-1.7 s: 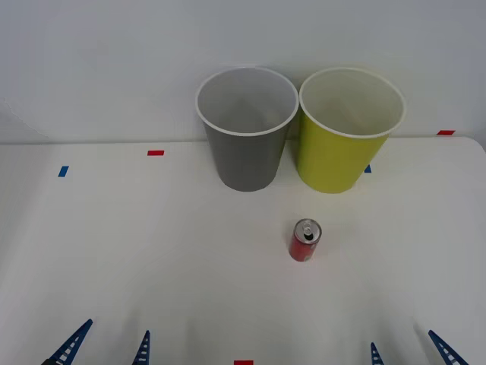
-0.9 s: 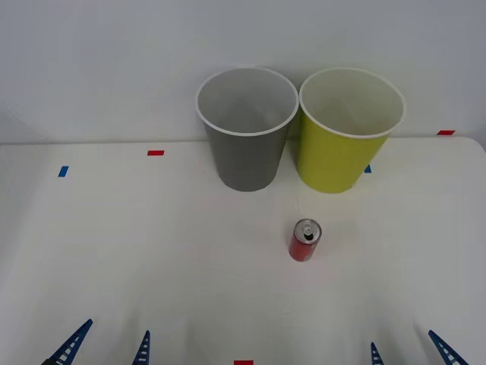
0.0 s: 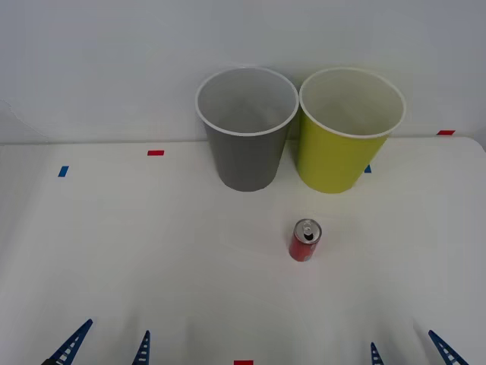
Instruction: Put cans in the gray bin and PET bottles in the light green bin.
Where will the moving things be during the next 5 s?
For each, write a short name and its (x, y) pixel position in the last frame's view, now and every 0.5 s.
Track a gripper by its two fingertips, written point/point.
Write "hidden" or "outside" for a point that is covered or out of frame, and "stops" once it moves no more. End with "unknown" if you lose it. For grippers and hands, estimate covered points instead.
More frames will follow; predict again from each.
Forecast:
robot's right gripper: (375, 345)/(429, 333) (375, 345)/(429, 333) (375, 345)/(429, 333) (375, 345)/(429, 333) (372, 350)/(428, 338) (337, 343)/(390, 322) (305, 310)/(354, 287) (290, 267)/(337, 250) (279, 241)/(324, 227) (279, 228)/(322, 216) (298, 223)/(307, 220)

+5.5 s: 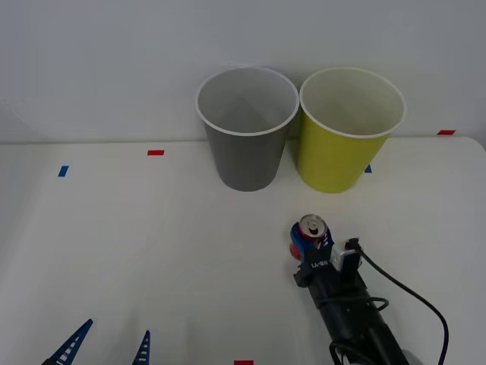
red soda can: (308, 237) (305, 218) (310, 191) (296, 150) (283, 109) (269, 76) (256, 63) (255, 61) (253, 59) (254, 59) hidden
robot's right gripper: (300, 218)/(302, 217) (296, 199)/(298, 198) (297, 165)/(300, 164) (295, 122)/(298, 121) (274, 81)/(276, 80) (255, 52)/(258, 51) (244, 44)/(246, 44) (244, 40)/(247, 39) (240, 40)/(242, 40) (229, 43)/(256, 37) (223, 57)/(272, 46)

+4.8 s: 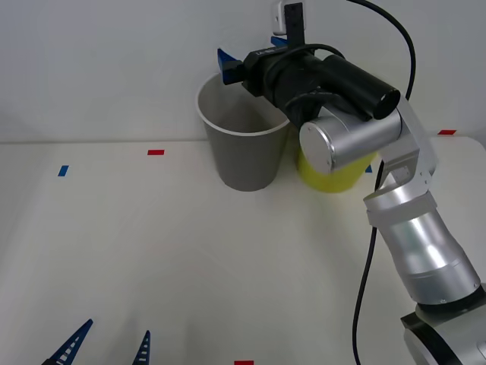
robot's right gripper: (219, 49)/(268, 38) (226, 65)/(278, 50) (260, 112)/(312, 97) (293, 157)/(344, 145) (311, 197)/(362, 188) (310, 226)/(360, 217) (332, 271)/(384, 260) (344, 313)/(397, 302) (353, 351)/(407, 342) stops

